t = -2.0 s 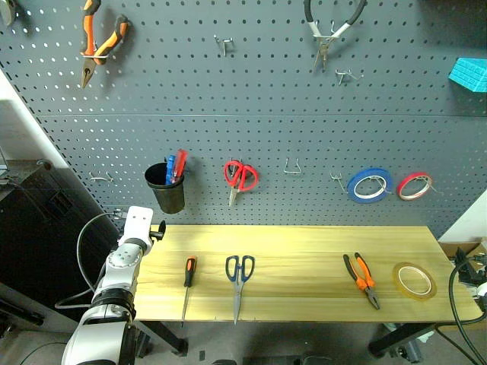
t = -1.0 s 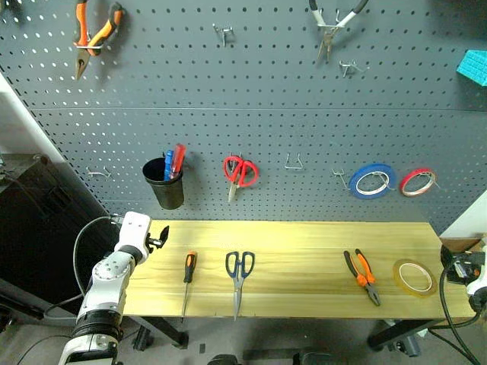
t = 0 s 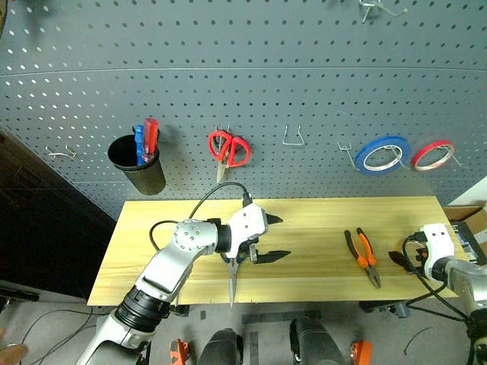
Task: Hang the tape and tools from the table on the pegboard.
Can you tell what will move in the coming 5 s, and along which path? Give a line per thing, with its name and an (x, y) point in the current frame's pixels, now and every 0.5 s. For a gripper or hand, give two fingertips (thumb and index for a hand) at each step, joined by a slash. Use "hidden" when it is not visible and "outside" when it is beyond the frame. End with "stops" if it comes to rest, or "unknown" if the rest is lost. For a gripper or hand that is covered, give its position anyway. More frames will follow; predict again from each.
yellow tape roll: (420, 255) (422, 255) (435, 241) (408, 200) (362, 160) (342, 160) stops
orange and black pliers: (364, 257) (364, 257) (364, 257) (363, 256) (363, 256) (364, 257) (363, 256) (362, 256) (362, 259) (327, 215) (300, 111)
left gripper: (284, 221)/(291, 252) (301, 229)/(304, 265) (302, 219)/(308, 255) (287, 207)/(299, 240) (279, 200)/(294, 232) (285, 198)/(300, 230) (284, 219)/(291, 254) (286, 225)/(291, 262) (285, 225)/(291, 262) (246, 206)/(263, 232) (231, 183)/(255, 205)
right gripper: (388, 252)/(416, 240) (398, 255)/(415, 249) (418, 246)/(427, 242) (386, 212)/(394, 207) (334, 184)/(348, 175) (321, 198)/(340, 186) (340, 245)/(367, 237) (348, 259)/(373, 255) (357, 257)/(368, 255) (321, 217)/(334, 214) (285, 117)/(315, 100)
human hand: (3, 331)/(27, 349) (14, 323)/(40, 344) outside outside outside outside outside outside outside outside outside

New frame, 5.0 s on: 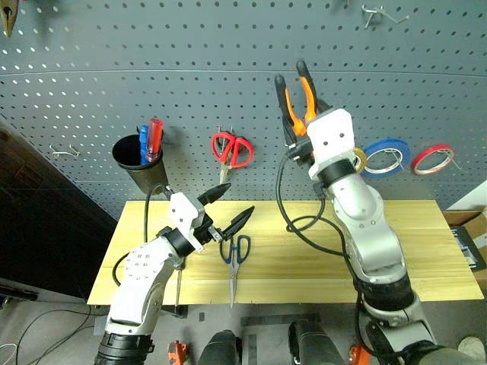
orange and black pliers: (300, 111) (284, 93) (288, 125) (300, 131) stops
blue-handled scissors: (234, 264) (233, 264) (233, 264) (234, 264) (234, 264) (234, 264) (238, 259) (228, 253) (219, 226) (219, 166) (228, 170)
left gripper: (231, 183)/(255, 205) (241, 173)/(266, 195) (240, 173)/(264, 194) (230, 213)/(250, 230) (208, 262)/(229, 276) (225, 272)/(250, 275) (229, 265)/(239, 266) (221, 256)/(225, 259) (212, 226)/(216, 230) (209, 169)/(214, 173) (219, 173)/(224, 177)
right gripper: (285, 117)/(315, 100) (270, 97)/(298, 81) (276, 128)/(301, 116) (301, 170)/(332, 158) (275, 259)/(293, 229) (271, 269)/(286, 235) (277, 265)/(292, 232) (282, 254)/(300, 221) (282, 238)/(302, 203) (282, 217)/(306, 182) (275, 198)/(301, 162)

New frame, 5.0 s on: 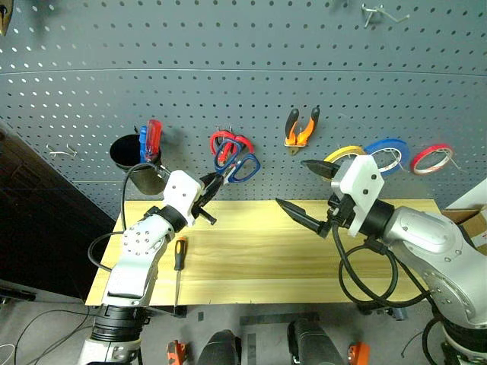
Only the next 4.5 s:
yellow tape roll: (343, 163) (345, 164) (343, 163) (344, 163) (342, 162) (354, 166) (353, 169) (354, 171) (351, 175) (348, 179)
orange and black pliers: (301, 131) (303, 132) (301, 131) (302, 129) (301, 129) (314, 131) (314, 134) (315, 136) (313, 141) (310, 147)
blue-handled scissors: (228, 170) (230, 163) (233, 163) (233, 162) (228, 161) (242, 162) (244, 163) (247, 163) (245, 167) (245, 170)
black and orange screwdriver: (179, 270) (180, 268) (179, 270) (174, 268) (166, 268) (174, 200) (166, 115) (155, 138) (154, 154) (157, 163)
left gripper: (219, 173)/(224, 177) (178, 233)/(198, 240) (157, 256)/(180, 259) (169, 267)/(176, 269) (164, 267)/(170, 270) (174, 196)/(182, 200) (159, 112)/(173, 113) (145, 124)/(161, 125) (172, 119)/(213, 130) (172, 201)/(207, 205)
right gripper: (275, 198)/(301, 162) (265, 226)/(286, 192) (259, 239)/(278, 206) (256, 242)/(273, 208) (263, 248)/(279, 213) (268, 233)/(283, 194) (273, 200)/(291, 160) (263, 177)/(284, 137) (278, 189)/(299, 153) (308, 196)/(340, 182)

